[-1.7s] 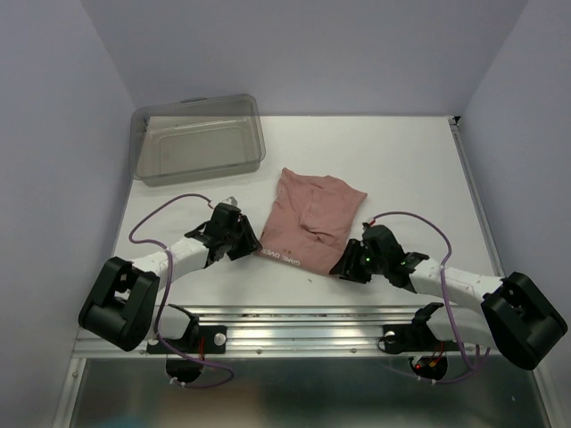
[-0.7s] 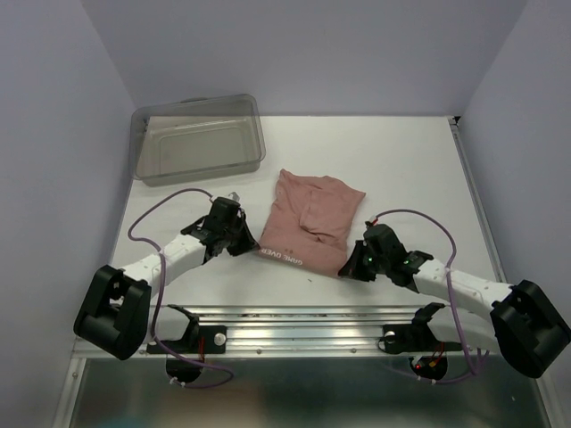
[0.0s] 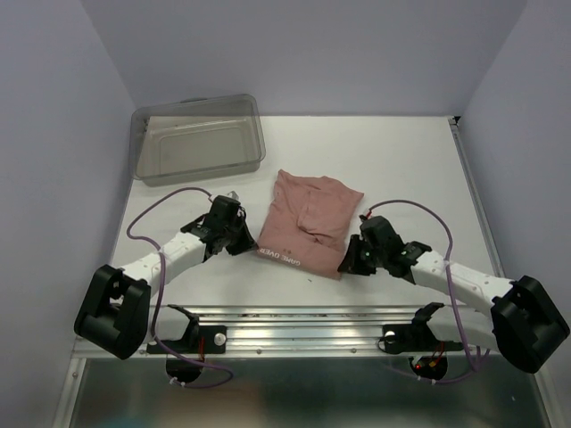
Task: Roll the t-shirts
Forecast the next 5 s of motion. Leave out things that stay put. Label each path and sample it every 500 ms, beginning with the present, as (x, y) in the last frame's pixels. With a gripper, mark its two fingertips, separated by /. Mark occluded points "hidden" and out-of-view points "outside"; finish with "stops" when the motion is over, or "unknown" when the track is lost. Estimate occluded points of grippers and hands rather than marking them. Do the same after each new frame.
pink printed t-shirt: (307, 223) (305, 222) (304, 221) (304, 221) (304, 221) (304, 220) (304, 219) (300, 221) (295, 225) stops
robot's left gripper: (256, 246)/(256, 246) (247, 240)/(252, 238) (210, 211)/(224, 202) (190, 213)/(204, 202) (192, 214)/(206, 204) (192, 218)/(206, 207) (194, 216)/(208, 207) (195, 216)/(210, 208) (214, 215)/(214, 214) (242, 227)/(242, 227) (252, 230)/(252, 230)
robot's right gripper: (337, 270)/(340, 270) (324, 248)/(336, 245) (288, 260)/(303, 242) (283, 263)/(295, 242) (284, 262)/(295, 242) (291, 251)/(292, 249) (288, 251)/(289, 249) (280, 247)/(281, 246) (274, 249)/(275, 248) (275, 245)/(276, 245) (278, 243)/(279, 243)

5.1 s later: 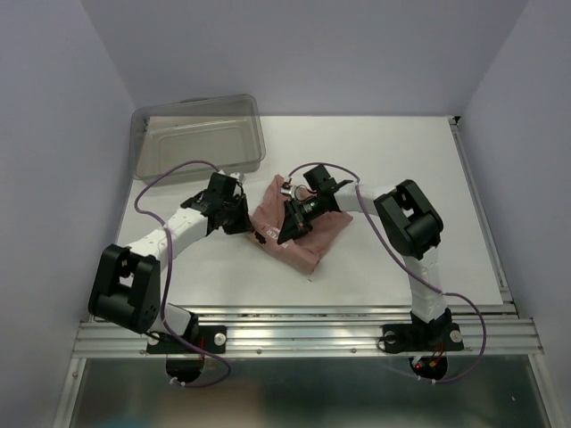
robot's left gripper: (253, 229)/(253, 229) (259, 223)/(259, 223) (261, 221)/(261, 221) (261, 218)/(261, 218) (261, 218)/(261, 218) (261, 219)/(261, 219) (261, 217)/(261, 217) (280, 226)/(280, 226) (279, 226)/(279, 226) (275, 226)/(275, 226) (270, 223)/(270, 223)
robot's right gripper: (278, 243)/(279, 243) (278, 236)/(287, 237) (290, 258)/(306, 247) (296, 268)/(312, 254) (306, 261)/(306, 261) (304, 264)/(305, 263) (308, 265)/(308, 265) (308, 264)/(308, 264) (316, 239)/(328, 237) (311, 249)/(311, 249) (316, 243)/(316, 243)

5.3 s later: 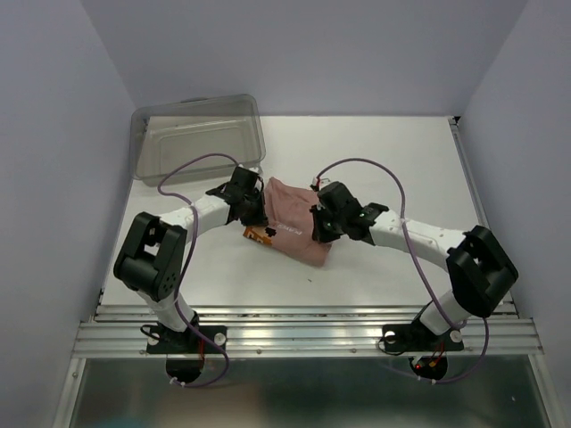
pink printed t-shirt: (294, 222) (294, 222) (294, 222) (294, 222) (294, 224) (294, 224) (295, 224) (295, 223) (295, 222) (290, 226) (284, 230)
robot's left gripper: (267, 222)/(267, 222) (259, 217)/(259, 217) (256, 224)/(256, 224) (257, 227)/(257, 227) (251, 211)/(251, 211) (217, 188)/(223, 186) (211, 196)/(217, 194) (213, 196)/(219, 194) (214, 197)/(220, 195) (215, 199)/(221, 197) (218, 201)/(223, 200)
robot's right gripper: (311, 237)/(311, 237) (291, 235)/(291, 235) (296, 231)/(296, 231) (317, 246)/(317, 246) (318, 238)/(318, 238) (279, 247)/(293, 233) (276, 258)/(288, 239) (282, 257)/(291, 241) (285, 245)/(287, 242) (285, 243)/(286, 242) (276, 249)/(277, 248)

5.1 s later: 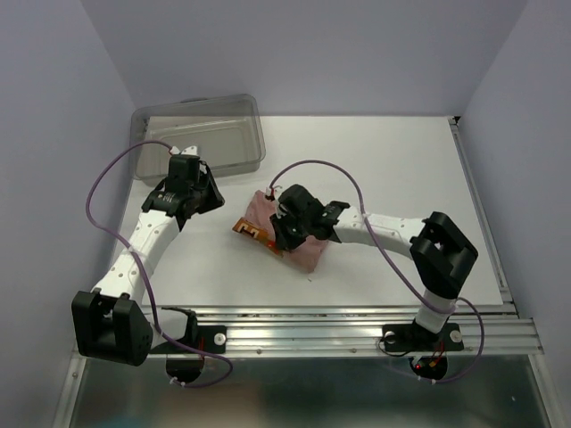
pink printed t-shirt: (283, 231) (277, 238) (275, 240) (275, 240) (274, 240) (274, 240) (274, 240) (273, 241) (273, 245) stops
robot's left gripper: (218, 202)/(224, 200) (222, 208)/(227, 207) (240, 216)/(240, 216) (249, 224)/(249, 224) stops
robot's right gripper: (275, 248)/(276, 248) (267, 250)/(268, 249) (269, 247)/(270, 247) (271, 246)/(271, 246) (273, 242)/(281, 243) (292, 257)/(304, 254) (291, 258)/(306, 252) (293, 258)/(295, 257) (294, 264)/(296, 264) (299, 252)/(315, 249) (296, 253)/(296, 253)

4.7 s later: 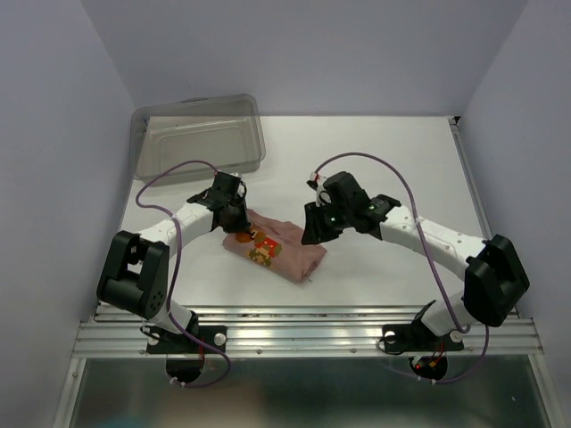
pink printed t-shirt: (274, 247) (274, 248) (274, 249) (274, 249) (274, 249) (274, 249) (275, 248) (276, 247) (272, 248) (268, 256) (267, 259)
robot's left gripper: (248, 228)/(248, 228) (247, 228)/(247, 228) (248, 216)/(248, 216) (252, 239)/(252, 239) (248, 237)/(248, 237) (229, 194)/(229, 194) (209, 192)/(209, 192) (210, 195)/(210, 195) (212, 198)/(212, 198) (216, 200)/(216, 200) (229, 219)/(229, 219)
robot's right gripper: (301, 243)/(306, 241) (305, 261)/(305, 261) (294, 243)/(294, 243) (278, 254)/(278, 254) (283, 254)/(283, 254) (270, 252)/(282, 242) (266, 271)/(275, 251) (271, 265)/(276, 253) (270, 261)/(272, 258) (267, 267)/(269, 265) (267, 268)/(268, 267)

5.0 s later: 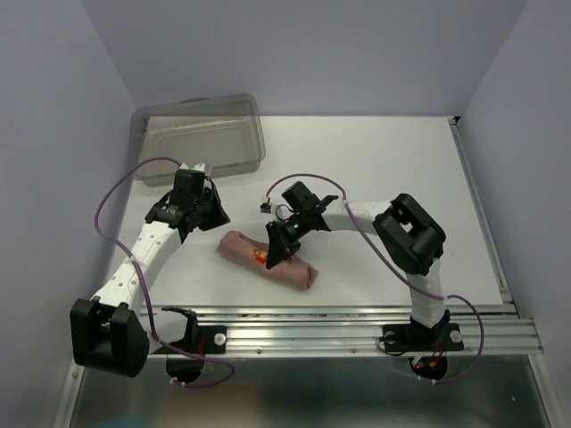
robot's left gripper: (229, 220)/(229, 220) (245, 234)/(245, 234) (243, 235)/(243, 235) (242, 240)/(242, 240) (247, 242)/(247, 242) (249, 242)/(249, 242) (249, 241)/(249, 241) (250, 241)/(250, 241) (247, 229)/(247, 229) (247, 227)/(247, 227) (241, 229)/(241, 229)
robot's right gripper: (267, 268)/(268, 267) (269, 264)/(270, 264) (272, 263)/(273, 263) (273, 262)/(274, 262) (275, 260)/(276, 260) (282, 246)/(294, 241) (297, 248)/(297, 248) (303, 262)/(303, 262) (305, 256)/(305, 256) (276, 246)/(276, 246) (279, 247)/(279, 247)

